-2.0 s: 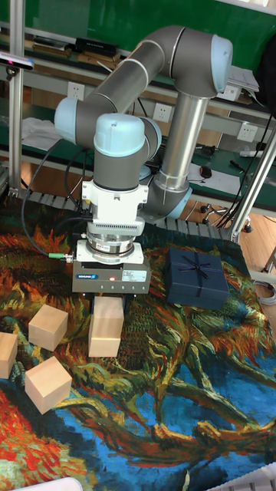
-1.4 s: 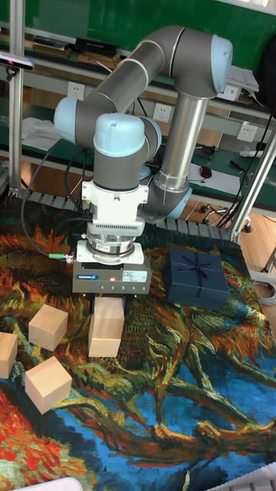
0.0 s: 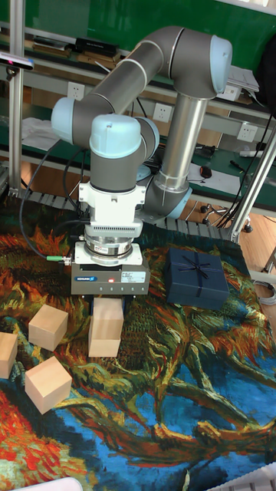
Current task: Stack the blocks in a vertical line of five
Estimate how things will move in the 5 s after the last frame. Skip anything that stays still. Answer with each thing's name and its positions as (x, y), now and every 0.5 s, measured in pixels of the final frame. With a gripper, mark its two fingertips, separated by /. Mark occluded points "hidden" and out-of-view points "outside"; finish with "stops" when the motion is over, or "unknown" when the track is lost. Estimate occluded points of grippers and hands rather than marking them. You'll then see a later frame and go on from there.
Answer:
robot gripper: (92, 315)/(124, 315) (92, 316)/(124, 316) (92, 316)/(125, 316) (93, 316)/(125, 316) (93, 316)/(125, 316) (94, 316)/(126, 316) (94, 316)/(126, 316) (94, 316)/(127, 315) (93, 316)/(127, 315) (93, 314)/(128, 313) (90, 307)/(129, 306)

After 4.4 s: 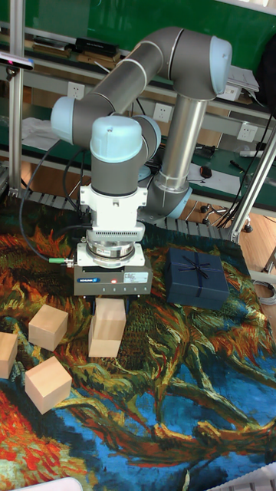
robot gripper: (93, 315)/(128, 315) (90, 309)/(129, 307) (87, 302)/(131, 300) (85, 295)/(132, 293) (87, 292)/(131, 291) (89, 289)/(129, 290) (100, 291)/(137, 291) (107, 292)/(142, 291) stops

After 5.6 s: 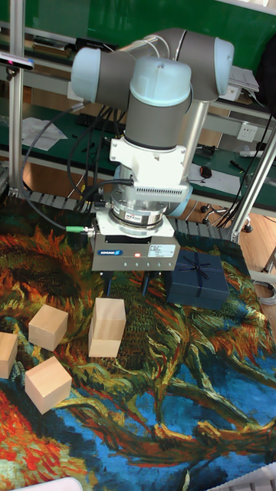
robot gripper: (107, 296)/(144, 296) (111, 303)/(148, 302) (115, 312)/(153, 311) (119, 321)/(158, 319) (105, 321)/(141, 312) (95, 319)/(127, 306) (87, 317)/(114, 301) (78, 314)/(101, 295) (80, 313)/(103, 294) (81, 321)/(104, 301) (73, 325)/(95, 305)

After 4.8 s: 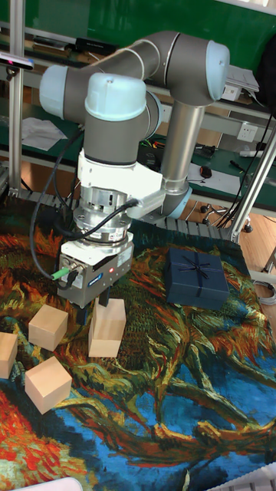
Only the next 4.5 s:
robot gripper: (82, 325)/(104, 305) (59, 326)/(82, 305) (36, 327)/(59, 305) (32, 336)/(57, 311) (32, 345)/(59, 318) (34, 343)/(57, 315) (35, 341)/(54, 312) (37, 339)/(52, 309) (39, 339)/(53, 311) (41, 340)/(54, 313)

